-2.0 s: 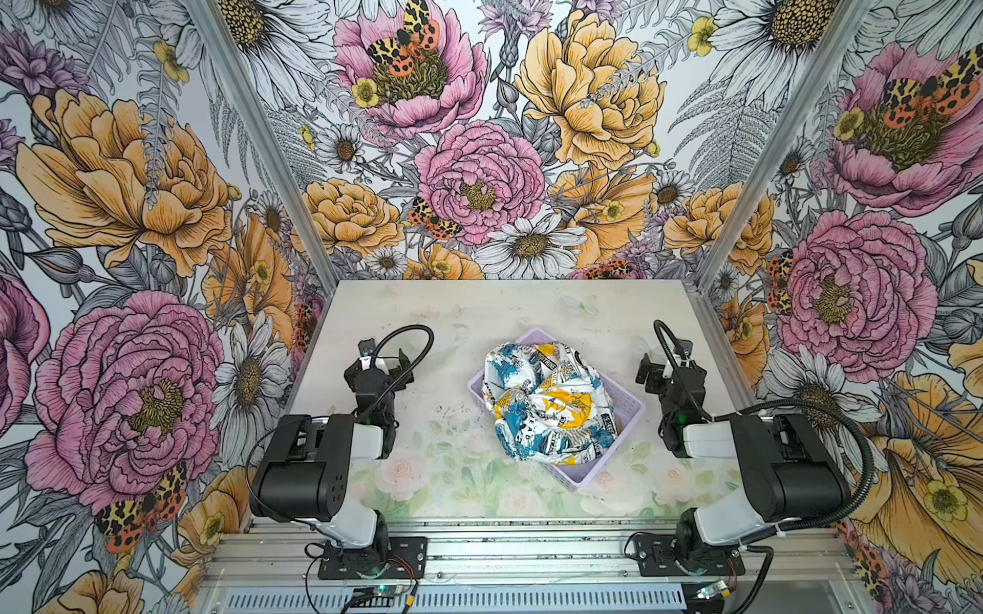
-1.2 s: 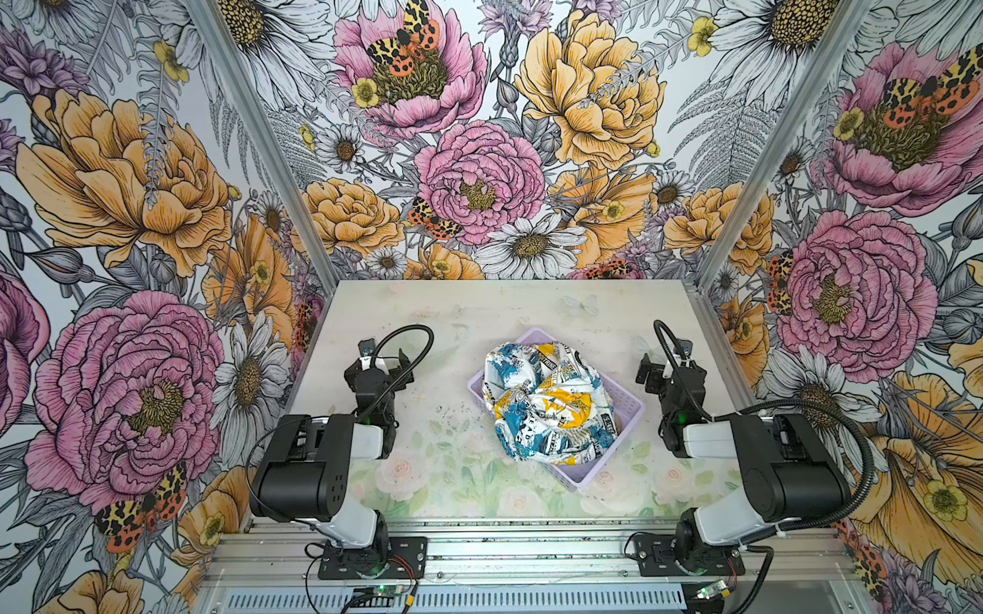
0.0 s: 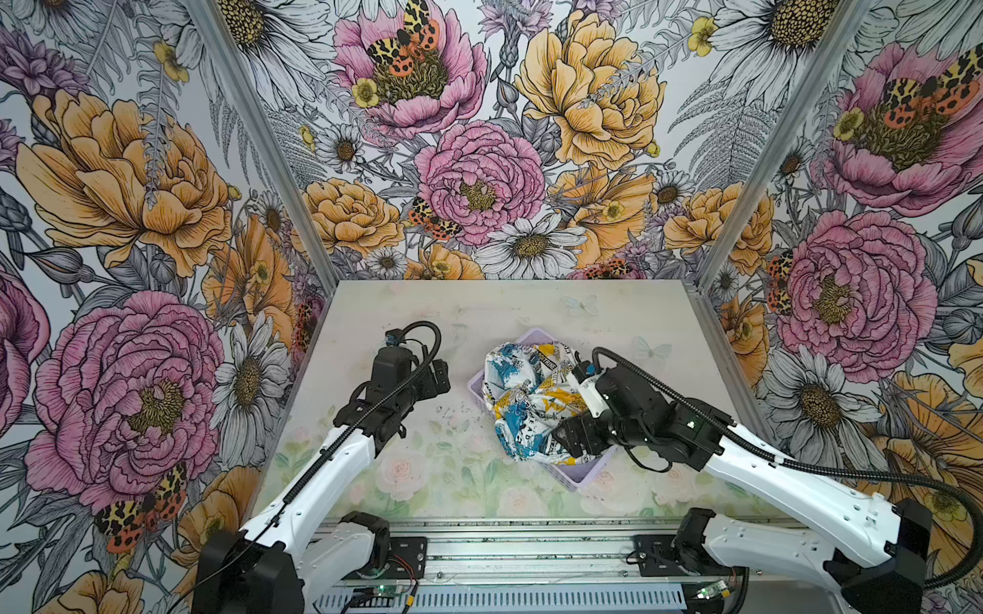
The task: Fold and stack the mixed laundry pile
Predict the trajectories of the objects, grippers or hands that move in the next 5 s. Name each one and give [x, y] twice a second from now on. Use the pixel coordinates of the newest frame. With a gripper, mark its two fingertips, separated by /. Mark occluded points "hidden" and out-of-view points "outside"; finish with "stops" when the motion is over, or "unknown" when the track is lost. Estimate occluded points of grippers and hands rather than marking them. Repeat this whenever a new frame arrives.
lilac plastic basket: [556, 408] [555, 407] [555, 399] [628, 363] [664, 325] [677, 313] stops
white, blue and yellow printed shorts: [548, 402] [547, 401] [547, 394] [620, 341] [652, 303] [668, 296] [668, 299] [670, 299] [670, 298] [671, 284] [622, 284]
right gripper: [556, 439]/[565, 427] [556, 485]/[562, 474] [556, 467]/[562, 457] [587, 400]/[593, 391] [618, 345]/[623, 335] [633, 332]/[638, 322] [639, 310]/[642, 296] [655, 295]/[657, 281] [671, 303]/[674, 292] [689, 249]/[692, 243] [657, 208]/[659, 201]

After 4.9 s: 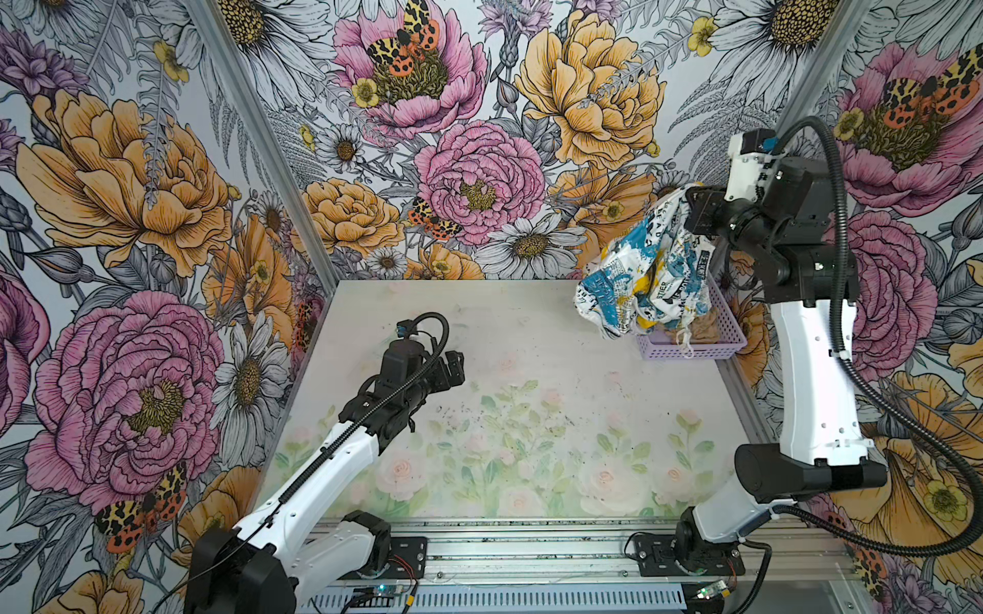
white, blue and yellow printed shorts: [650, 273] [547, 315] [525, 352] [527, 350] [528, 349] [525, 351] [519, 355] [497, 354] [492, 379] [527, 390] [526, 388]
left gripper: [452, 371]/[464, 368] [419, 371]/[432, 367] [427, 376]/[441, 371] [476, 384]/[489, 380] [526, 393]/[537, 388] [520, 380]/[530, 376] [479, 353]/[487, 350] [442, 274]/[447, 271] [502, 262]/[508, 260] [533, 320]/[540, 318] [486, 386]/[500, 379]
right gripper: [685, 201]/[688, 195] [579, 226]/[581, 220] [567, 275]/[568, 270] [582, 313]/[584, 306] [596, 352]/[600, 342] [589, 362]/[593, 353] [568, 355]/[571, 348] [568, 330]/[569, 325] [568, 356]/[570, 352] [580, 385]/[583, 378] [576, 369]/[580, 358]

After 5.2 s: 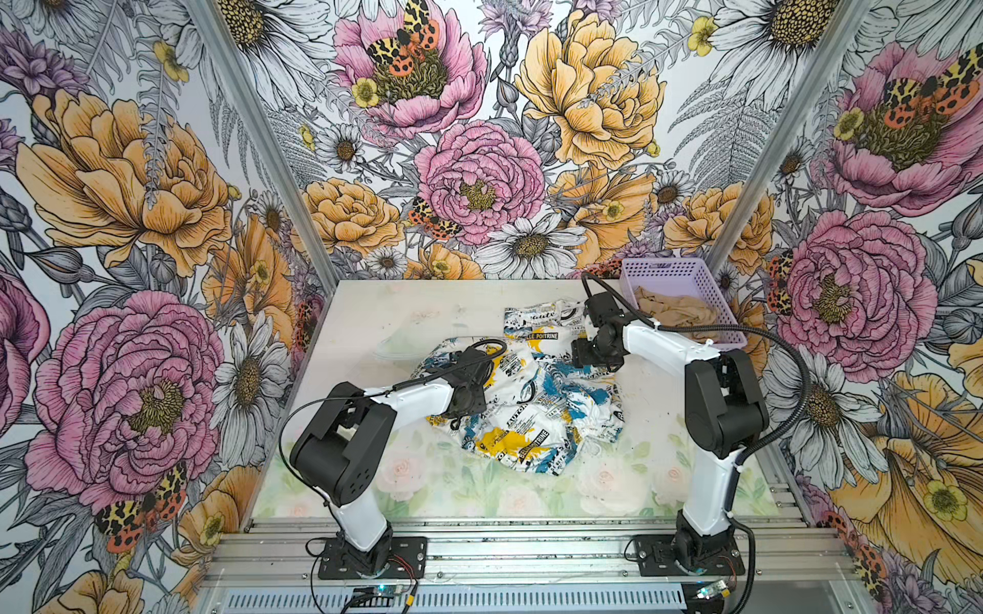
white, blue and yellow printed shorts: [525, 387] [515, 379] [496, 381] stops
left gripper: [467, 413]/[484, 404] [456, 352]/[470, 347] [464, 318]/[473, 316] [446, 407]/[459, 398] [448, 455]/[464, 443] [460, 457]/[469, 450] [448, 439]/[453, 434] [440, 432]/[444, 427] [435, 428]/[439, 423] [430, 424]/[434, 420] [428, 421]/[433, 416]
right gripper: [574, 362]/[579, 350] [555, 393]/[559, 385] [538, 390]/[542, 381] [573, 389]/[577, 377] [588, 392]/[591, 381] [591, 394]/[594, 383] [601, 390]/[604, 375] [609, 395]/[612, 382] [616, 404]/[619, 394] [622, 413]/[625, 406] [625, 406]/[628, 401]

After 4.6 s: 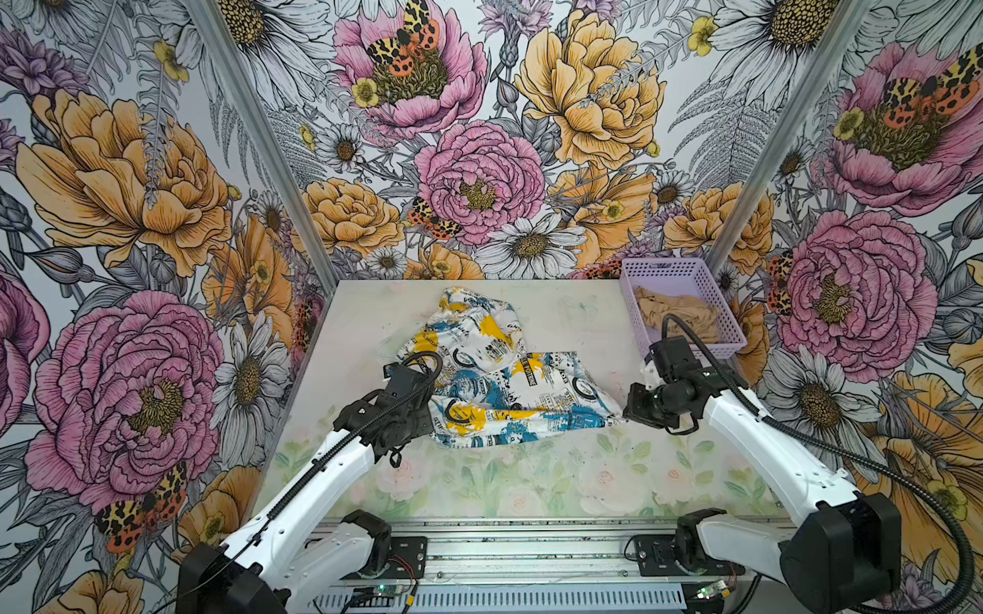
white, blue and yellow printed shorts: [495, 376] [495, 375] [495, 374] [503, 352] [523, 300] [544, 249] [561, 233] [544, 312] [513, 376] stops
left gripper: [428, 424]/[433, 419] [428, 420]/[433, 416] [428, 417]/[433, 412] [432, 380]/[437, 376] [441, 294]/[446, 290] [450, 207]/[455, 204] [398, 215]/[402, 210] [419, 243]/[424, 238] [438, 322]/[441, 318] [423, 319]/[430, 312] [418, 336]/[428, 326]
right gripper: [624, 414]/[627, 408] [625, 404]/[628, 399] [627, 394]/[629, 389] [637, 355]/[638, 350] [659, 273]/[660, 267] [680, 190]/[682, 184] [748, 166]/[751, 160] [650, 189]/[651, 183] [590, 292]/[591, 287] [589, 295]/[594, 285] [581, 333]/[588, 318]

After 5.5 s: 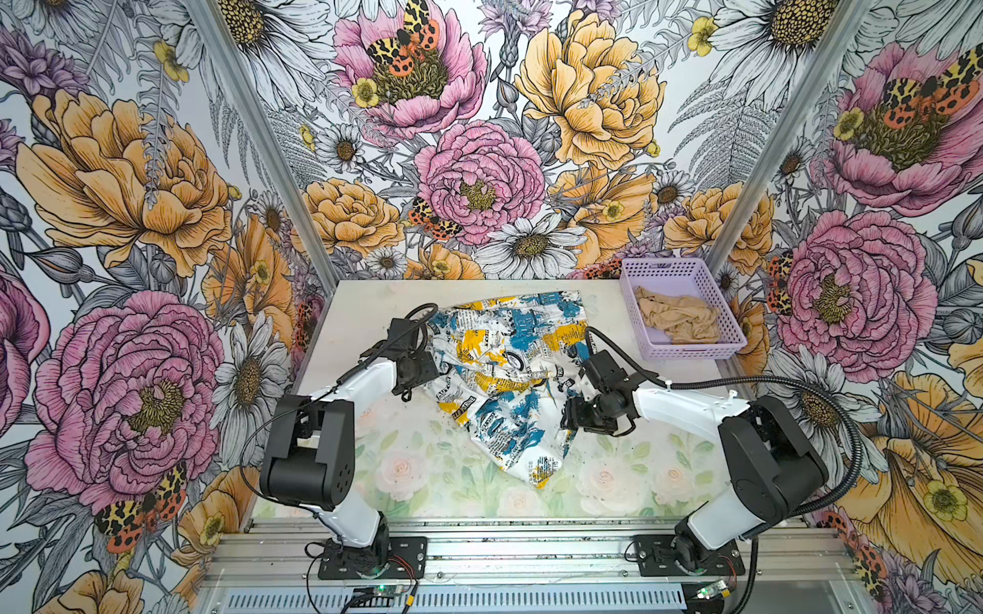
white, blue and yellow printed shorts: [511, 376] [518, 372] [531, 365] [535, 363] [536, 361] [532, 358] stops
left gripper: [427, 382]/[438, 368] [434, 385]/[441, 376] [444, 393]/[450, 385] [456, 391]/[462, 385] [458, 385]/[462, 380] [445, 375]/[449, 371] [434, 364]/[437, 359] [436, 362]/[441, 356] [435, 362]/[439, 356] [427, 359]/[432, 352] [435, 349]/[440, 343]
right gripper: [562, 422]/[568, 404] [579, 401]/[583, 391] [611, 371]/[613, 365] [614, 366]/[617, 360] [612, 391]/[615, 384] [614, 417]/[617, 410] [629, 400]/[633, 393] [620, 404]/[625, 393] [614, 424]/[619, 413] [625, 421]/[629, 412] [630, 410]/[632, 403]

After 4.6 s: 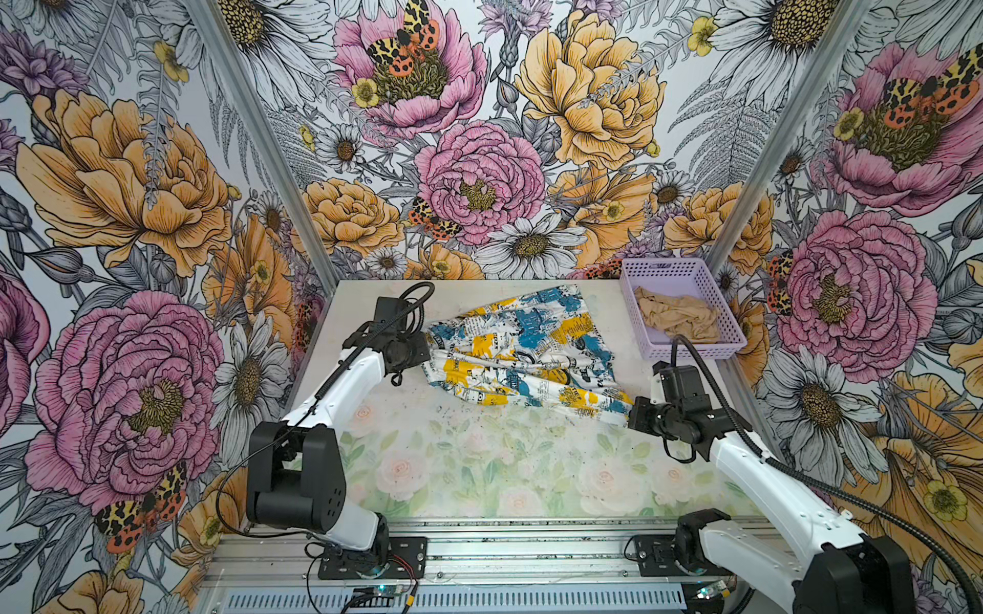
white, blue and yellow printed shorts: [528, 355] [531, 355] [531, 354] [531, 353] [532, 353] [534, 353] [533, 353] [532, 359] [532, 371] stops
left gripper: [425, 358]/[430, 352] [438, 347]/[442, 341] [426, 352]/[432, 343] [432, 374]/[440, 361] [444, 389]/[451, 376] [446, 395]/[451, 385] [441, 391]/[445, 386] [440, 402]/[444, 397] [439, 417]/[444, 413] stops
right gripper: [628, 419]/[631, 411] [630, 408]/[632, 402] [632, 396]/[635, 390] [633, 390]/[636, 383] [633, 388]/[636, 382] [633, 388]/[636, 382] [638, 380]/[641, 374] [652, 367]/[655, 361] [641, 336]/[644, 330] [605, 307]/[608, 302] [576, 299]/[579, 294]

